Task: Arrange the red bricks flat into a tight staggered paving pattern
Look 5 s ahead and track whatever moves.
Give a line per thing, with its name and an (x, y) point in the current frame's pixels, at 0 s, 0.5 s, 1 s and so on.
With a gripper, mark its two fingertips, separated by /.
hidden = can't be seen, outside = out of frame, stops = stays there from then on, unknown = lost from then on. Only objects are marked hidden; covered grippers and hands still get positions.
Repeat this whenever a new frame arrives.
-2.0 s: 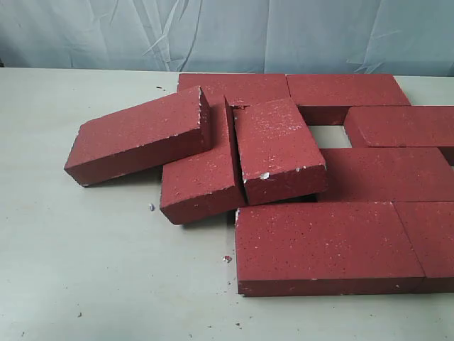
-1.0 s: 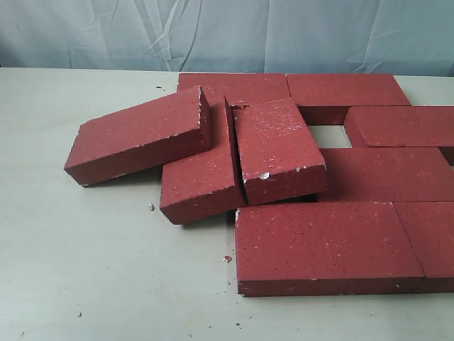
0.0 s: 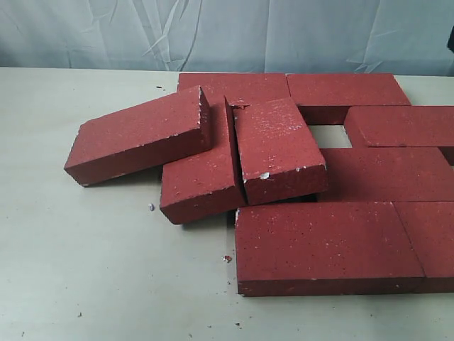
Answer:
red brick with white chip: (279, 151) (279, 151) (279, 151) (279, 151) (269, 153) (259, 155) (204, 168) (167, 179) stops
red brick: (139, 136) (139, 136) (139, 136) (139, 136) (132, 137) (125, 139) (71, 145) (38, 148) stops
red brick: (201, 163) (201, 163) (201, 163) (201, 163) (193, 168) (185, 172) (123, 181) (88, 186) stops
robot's left gripper: outside (13, 48)/(13, 48) (56, 96)/(56, 96) (68, 97)/(68, 97) (70, 93)/(70, 93) (70, 93)/(71, 93) (71, 91)/(71, 91) (74, 83)/(74, 83) (108, 88)/(108, 88) (144, 93)/(144, 94) (155, 107)/(156, 108)
robot's right gripper: outside outside (407, 88)/(407, 88) (338, 104)/(338, 104) (316, 121)/(316, 121) (284, 125)/(284, 125) (230, 126)/(230, 126) (236, 119)/(236, 119) (162, 227)/(162, 227) (176, 251)/(176, 251) (176, 243)/(176, 243)

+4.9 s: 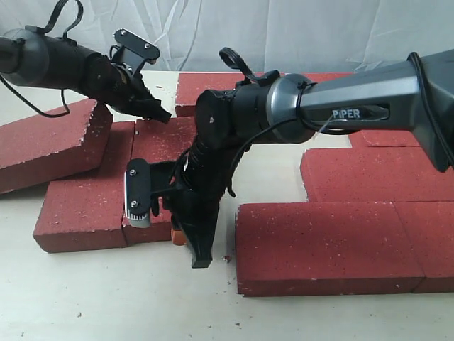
red brick with white chip: (167, 179) (169, 178) (192, 162) (203, 153) (204, 150) (204, 150) (205, 148) (206, 147) (209, 145) (213, 144) (216, 142)
red brick: (38, 148) (38, 148) (37, 148) (36, 148) (35, 148) (35, 148) (34, 148) (33, 148) (32, 148) (28, 150) (26, 151)
robot's left gripper: (151, 105)/(151, 105) (161, 116)/(161, 116) (154, 104)/(154, 104) (149, 116)/(149, 116) (136, 117)/(136, 117) (148, 119)/(148, 119) (150, 122)/(150, 122) (146, 125)/(146, 125) (148, 123)/(148, 123) (150, 127)/(150, 128) (156, 125)/(156, 125)
robot's right gripper: (176, 243)/(176, 243) (185, 239)/(185, 239) (213, 203)/(213, 203) (284, 169)/(284, 169) (292, 138)/(292, 138) (239, 180)/(239, 180) (234, 185)/(234, 185) (245, 190)/(245, 190) (263, 173)/(263, 173) (237, 183)/(237, 183) (229, 169)/(229, 169)

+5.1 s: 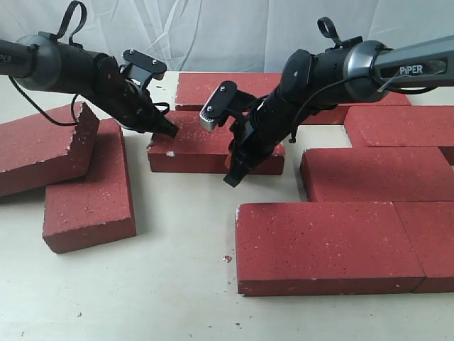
red brick with white chip: (216, 141) (232, 137) (236, 136) (237, 136) (241, 136) (248, 136) (255, 136) (271, 136) (280, 136) (287, 136) (293, 136)
robot's left gripper: (157, 127)/(157, 127) (169, 118)/(169, 118) (168, 125)/(168, 125) (164, 132)/(165, 132) (181, 133)/(182, 133) (185, 132)/(185, 132) (198, 140)/(198, 140) (208, 136)/(208, 136) (215, 134)/(216, 134) (218, 135)/(218, 135) (230, 136)/(230, 136)
robot's right gripper: (229, 166)/(229, 166) (236, 160)/(236, 160) (255, 165)/(255, 165) (308, 132)/(308, 132) (324, 114)/(324, 114) (321, 113)/(321, 113) (320, 112)/(320, 112) (320, 111)/(320, 111) (323, 110)/(323, 110) stops

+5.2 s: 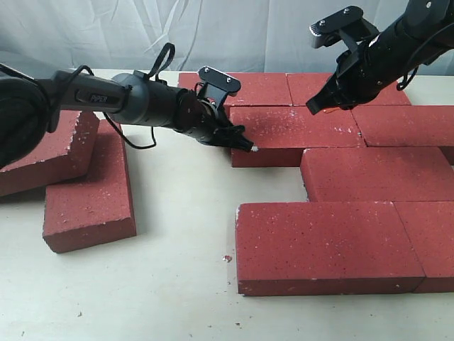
red brick: (26, 151) (26, 151) (26, 151) (26, 151) (26, 151) (26, 151) (26, 151) (26, 151) (26, 140) (73, 108) (151, 92)
robot's left gripper: (234, 137)/(234, 137) (225, 137)/(225, 138) (190, 97)/(190, 97) (92, 57)/(92, 57) outside outside outside outside outside outside (80, 100)/(81, 100)
robot's right gripper: (323, 107)/(323, 107) (322, 106)/(322, 106) (317, 105)/(317, 105) (283, 112)/(283, 112) (280, 112)/(280, 112) (274, 112)/(274, 112) (155, 108)/(155, 108) (102, 132)/(102, 132) (94, 130)/(94, 130) (138, 101)/(138, 101) (233, 63)/(233, 63)

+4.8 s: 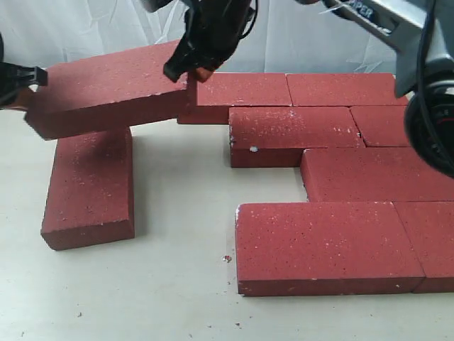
red brick: (113, 90) (206, 96) (262, 125) (263, 125) (263, 126) (264, 126) (264, 126) (264, 126) (262, 125) (253, 121) (210, 127)
red brick: (91, 183) (91, 183) (91, 183) (90, 183) (90, 183) (89, 183) (67, 185) (54, 185) stops
robot's left gripper: (40, 107)/(40, 106) (132, 98)/(132, 98) (184, 123)/(184, 123) (113, 96)/(114, 96) (156, 154)/(157, 154) (151, 165)/(151, 165) (108, 157)/(108, 157) (160, 124)/(161, 125) (174, 122)/(174, 123) (186, 124)/(186, 124) (130, 126)/(131, 126)
robot's right gripper: (197, 78)/(197, 78) (285, 96)/(285, 96) (339, 115)/(339, 115) (332, 115)/(332, 115) (324, 107)/(324, 107) (325, 109)/(325, 109) (340, 110)/(340, 110) (347, 120)/(347, 120) (330, 124)/(330, 124) (321, 125)/(321, 125) (271, 123)/(271, 123)

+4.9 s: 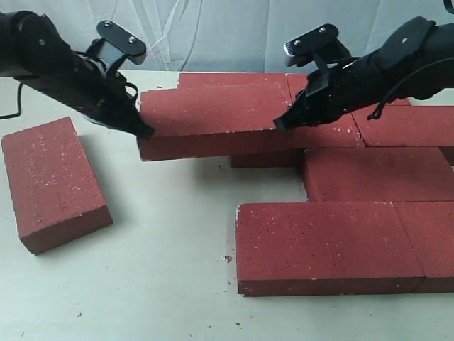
red brick: (215, 121) (193, 151) (169, 163) (155, 169) (157, 181) (159, 183) (158, 187) (158, 187) (160, 191) (168, 189) (176, 187)
red brick: (54, 185) (54, 185) (42, 183) (27, 182) (24, 184) stops
robot's left gripper: (143, 122)/(143, 122) (120, 168)/(120, 168) (98, 182)/(98, 182) (94, 150)/(94, 150) (88, 171)/(88, 171) (91, 169)/(91, 169) (76, 163)/(76, 163) (86, 157)/(86, 157) (84, 160)/(85, 161) (86, 180)/(86, 180) (102, 176)/(102, 176)
robot's right gripper: (283, 119)/(283, 119) (255, 130)/(255, 130) (233, 144)/(233, 144) (225, 182)/(225, 182) (232, 175)/(232, 175) (242, 182)/(242, 182) (242, 171)/(242, 171) (237, 163)/(237, 163) (241, 152)/(241, 152) (252, 161)/(252, 161) (285, 152)/(285, 152)

